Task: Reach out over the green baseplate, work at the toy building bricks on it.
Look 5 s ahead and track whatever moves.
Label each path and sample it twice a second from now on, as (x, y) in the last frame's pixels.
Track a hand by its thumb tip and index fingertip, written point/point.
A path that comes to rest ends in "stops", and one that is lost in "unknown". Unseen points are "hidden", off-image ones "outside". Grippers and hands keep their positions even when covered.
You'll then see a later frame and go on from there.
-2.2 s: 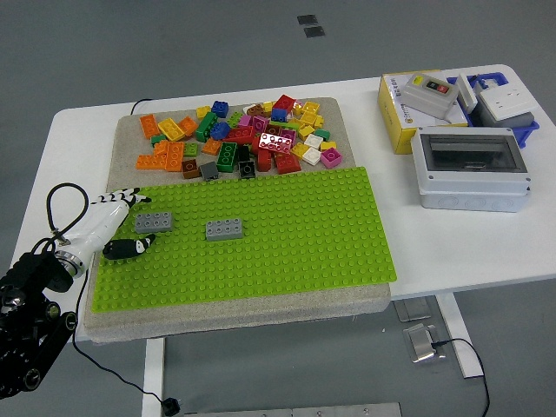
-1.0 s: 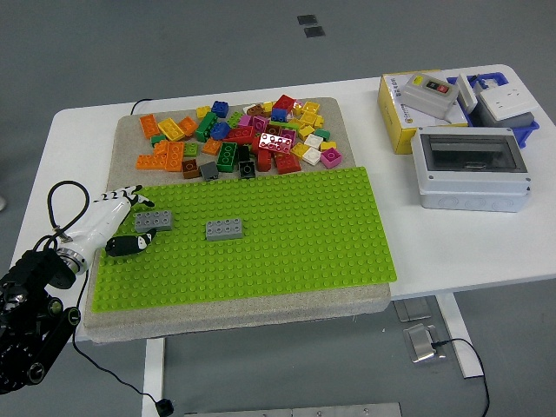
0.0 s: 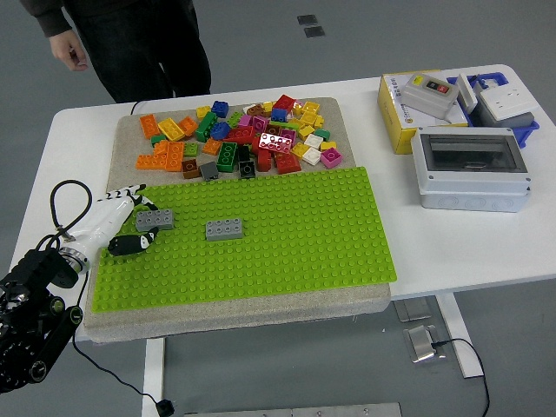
gray 2x4 toy brick: (155, 220) (150, 217) (157, 228) (176, 228) (185, 231) stops
blue 2x2 toy brick: (220, 131) (220, 131) (220, 131) (217, 120) (121, 208) (129, 218) stops
white and black robot hand: (157, 228)/(158, 209) (154, 226)/(154, 207) (160, 236)/(162, 217) (180, 235)/(181, 216) (187, 239)/(189, 220) (189, 239)/(190, 221) (190, 239)/(190, 221) stops
human hand on the left: (85, 63)/(83, 70) (146, 71)/(146, 78) (197, 71)/(192, 80) (223, 110)/(219, 129) (124, 195)/(115, 215) (125, 205)/(114, 220) (108, 99)/(100, 111) (101, 59)/(96, 73) (116, 118)/(109, 139) (147, 172)/(134, 198) (143, 174)/(135, 198)
human hand on the right: outside (287, 30)/(293, 34) (341, 64)/(351, 68) (324, 49)/(331, 52) (291, 37)/(296, 41) (274, 31)/(278, 33) (273, 47)/(279, 51) (257, 49)/(263, 52) (243, 30)/(248, 33) (256, 21)/(261, 24) (226, 23)/(229, 27)

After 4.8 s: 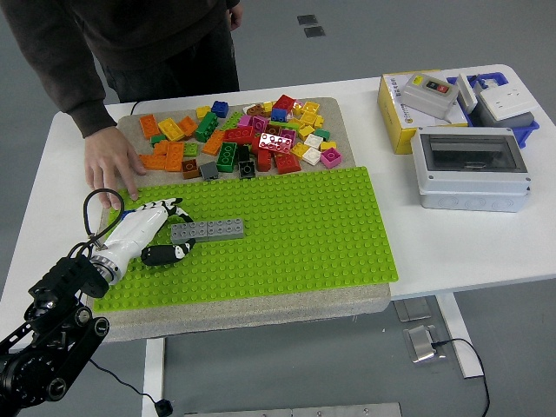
white and black robot hand: (195, 239)/(192, 222) (193, 240)/(190, 219) (191, 240)/(189, 218) (190, 234)/(186, 210) (202, 236)/(191, 217) (200, 244)/(190, 228) (201, 246)/(191, 230) (200, 241)/(191, 224) (197, 221)/(187, 206) (164, 210)/(156, 191) (150, 216)/(144, 192)
human hand on the left: (144, 174)/(135, 198) (142, 174)/(135, 198) (142, 175)/(135, 199) (141, 176)/(135, 198) (140, 176)/(135, 199) (139, 177)/(135, 200) (139, 178)/(136, 200) (133, 154)/(128, 176) (116, 95)/(108, 117) (78, 77)/(72, 92) outside
human hand on the right: (229, 26)/(233, 30) (221, 18)/(224, 23) (231, 20)/(235, 24) (235, 20)/(239, 24) (234, 19)/(238, 24) (234, 20)/(237, 25) (234, 21)/(238, 25) (237, 24)/(241, 28) (242, 32)/(247, 37) outside outside

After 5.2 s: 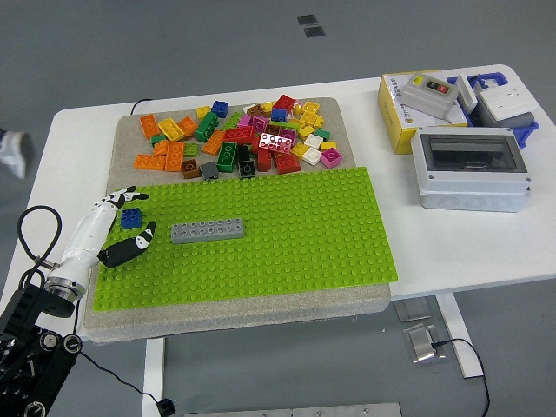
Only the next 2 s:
white and black robot hand: (155, 222)/(149, 196) (158, 241)/(155, 215) (149, 243)/(147, 218) (149, 235)/(145, 210) (154, 231)/(151, 206)

